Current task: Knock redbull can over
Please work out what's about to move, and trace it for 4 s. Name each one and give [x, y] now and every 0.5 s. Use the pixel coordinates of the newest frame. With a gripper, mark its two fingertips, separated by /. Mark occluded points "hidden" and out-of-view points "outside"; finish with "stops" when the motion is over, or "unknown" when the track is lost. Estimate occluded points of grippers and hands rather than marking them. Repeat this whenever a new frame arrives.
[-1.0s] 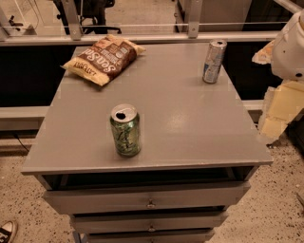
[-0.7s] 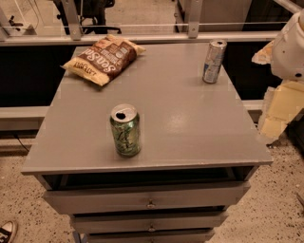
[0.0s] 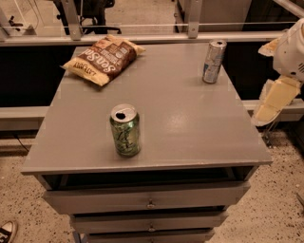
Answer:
silver and blue Red Bull can: [214, 62] [214, 62] [214, 62] [214, 62] [214, 62] [195, 75] [185, 83] [181, 88] [182, 88]
white gripper with yellow fingers: [256, 122]/[260, 51] [240, 97]/[257, 40] [229, 82]/[254, 35] [218, 83]/[242, 42] [205, 87]/[227, 50] [190, 88]/[206, 52] [183, 86]/[194, 46] [189, 82]/[197, 35] [213, 76]/[222, 20]

